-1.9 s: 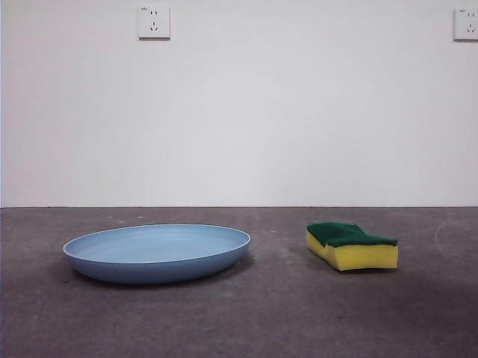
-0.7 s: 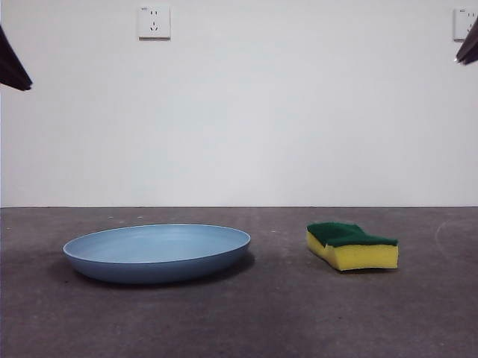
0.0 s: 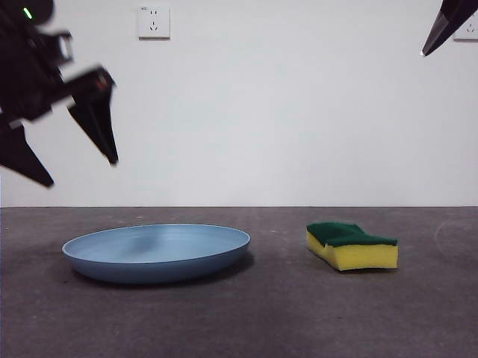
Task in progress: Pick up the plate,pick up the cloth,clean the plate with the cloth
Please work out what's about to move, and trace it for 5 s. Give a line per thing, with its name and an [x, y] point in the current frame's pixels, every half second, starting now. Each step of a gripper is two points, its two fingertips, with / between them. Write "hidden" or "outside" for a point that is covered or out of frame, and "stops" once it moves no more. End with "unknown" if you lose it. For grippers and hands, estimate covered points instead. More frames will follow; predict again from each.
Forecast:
blue plate: [156, 253] [156, 253] [168, 250] [161, 134] [145, 74] [132, 82] [183, 102] [232, 94] [214, 125] [222, 102] [219, 109]
yellow and green sponge: [352, 247] [352, 247] [352, 247] [353, 247] [358, 248] [346, 194] [280, 105] [194, 83] [297, 122] [205, 76] [260, 94]
left gripper: [115, 164]/[52, 186] [117, 243]/[65, 256] [107, 237]/[94, 239] [97, 120]/[88, 121] [77, 62]/[70, 63] [65, 65]/[57, 66] [112, 91]/[103, 91] [151, 81]/[144, 82] [135, 104]/[127, 104] [148, 92]/[140, 92] [143, 94]/[135, 95]
right gripper: [423, 54]/[477, 93] [422, 54]/[477, 93] [407, 54]/[470, 94] [342, 130]/[400, 146] [336, 219]/[383, 216] [333, 194]/[358, 187] [274, 102]/[288, 101] [188, 84]/[203, 85] [293, 125]/[302, 119] [199, 77]/[213, 78] [257, 96]/[268, 94]

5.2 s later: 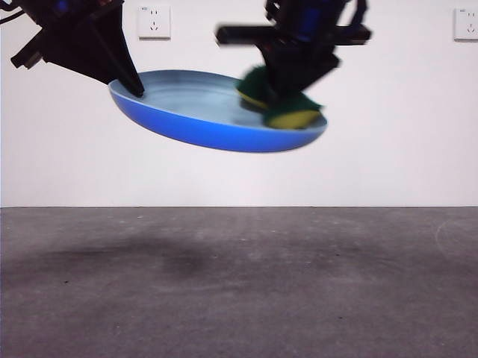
blue plate: [217, 111] [175, 177] [163, 227] [163, 241] [159, 250] stops
yellow and green sponge: [280, 100] hidden hidden [350, 69] [341, 193] [343, 242] [341, 248] stops
left gripper: [141, 95]/[133, 96] [113, 147]/[105, 147] [104, 205]/[96, 204] [112, 177]/[94, 178] [128, 103]/[89, 107] [131, 54]/[90, 63] [125, 54]/[90, 62] [108, 34]/[104, 37] [43, 45]/[39, 52] [26, 105]/[22, 113] outside
right gripper: [278, 103]/[288, 100] outside outside outside [332, 209]/[343, 203] [320, 246]/[358, 236] [307, 193]/[373, 196] [348, 42]/[354, 42] [383, 51]/[388, 56] stops

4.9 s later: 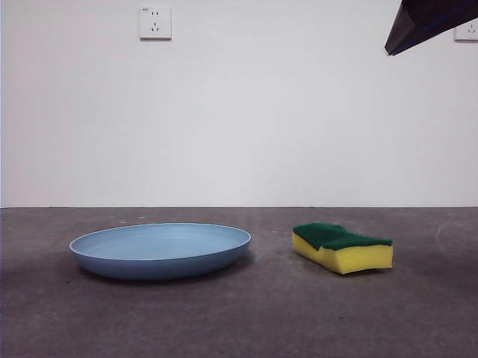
right gripper: [385, 50]/[390, 55] [385, 50]/[390, 55] [397, 42]/[401, 47] [454, 4]/[457, 9] outside outside outside outside outside outside outside

